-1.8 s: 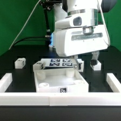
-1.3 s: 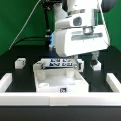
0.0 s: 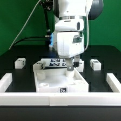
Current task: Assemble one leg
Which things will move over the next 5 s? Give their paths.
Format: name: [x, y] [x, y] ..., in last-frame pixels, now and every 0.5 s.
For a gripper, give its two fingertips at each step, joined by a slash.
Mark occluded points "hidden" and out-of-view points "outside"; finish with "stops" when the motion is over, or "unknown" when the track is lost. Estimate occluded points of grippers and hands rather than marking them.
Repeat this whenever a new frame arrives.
white square tabletop: [60, 81] [60, 81] [60, 81] [60, 81] [60, 81] [60, 82] [60, 81] [66, 80] [77, 80] [86, 81] [88, 82]
gripper: [71, 70]/[76, 67] [71, 70]/[68, 68] [71, 70]/[67, 67] [67, 70]/[64, 68] [61, 72]/[58, 69] [60, 76]/[58, 72] [60, 75]/[59, 74] [59, 74]/[59, 74] [71, 74]/[71, 73] [89, 76]/[89, 76] [88, 78]/[88, 77]

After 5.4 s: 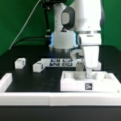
white square tabletop: [88, 81] [89, 83] stops
gripper: [89, 77]/[89, 77] [88, 77]/[88, 77] [89, 79]/[87, 75] [90, 72]/[89, 69] [92, 63]/[92, 61] [88, 63]/[96, 61] [88, 62]/[103, 60] [88, 62]/[103, 60] [90, 61]/[105, 60] [88, 63]/[102, 62] [87, 64]/[101, 62]

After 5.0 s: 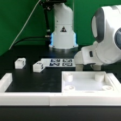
white table leg with tags: [96, 65] [95, 65] [94, 65] [95, 62] [96, 58] [97, 54] [98, 54] [99, 57] [103, 61] [108, 67] [108, 69]
gripper: [87, 64]/[101, 62] [91, 63]/[98, 63] [91, 63]/[97, 63] [92, 51]/[99, 50] [94, 54]/[101, 53] [93, 51]/[100, 51] [95, 53]/[102, 52] [92, 55]/[100, 54] [96, 62]/[105, 61] [101, 65]/[110, 64] [98, 67]/[107, 67]

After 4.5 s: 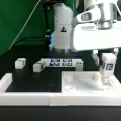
white table leg with tags: [108, 67] [108, 69] [108, 71] [107, 70] [108, 70] [110, 73] [112, 75] [111, 76] [112, 76] stops
gripper: [101, 65]/[110, 64] [98, 67]/[107, 67] [101, 71]/[109, 70] [102, 66]/[110, 66] [100, 67]/[109, 67] [103, 71]/[112, 70] [106, 72]/[115, 71] [104, 74]/[113, 74] [103, 74]/[115, 74] [99, 75]/[118, 74] [102, 69]/outside

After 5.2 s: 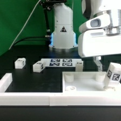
white table leg with tags: [113, 76] [113, 76] [111, 77] [109, 77] [108, 77] [109, 77] stops
gripper: [103, 70]/outside [99, 73]/[118, 70] [99, 74]/[119, 72] [99, 77]/[116, 75] [103, 76]/[112, 75] [104, 75]/[114, 77] [106, 74]/[113, 78] [104, 73]/[117, 80] [100, 73]/outside [98, 75]/outside [104, 76]/[115, 76]

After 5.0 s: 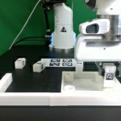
gripper: [104, 76]/[115, 76] [104, 75]/[115, 77] [104, 75]/[112, 78] [104, 74]/[110, 78] [100, 73]/[119, 79] [99, 74]/outside [100, 75]/[119, 74] [105, 75]/[115, 75] [104, 75]/[114, 77] [105, 74]/[112, 78] [103, 73]/[116, 79]

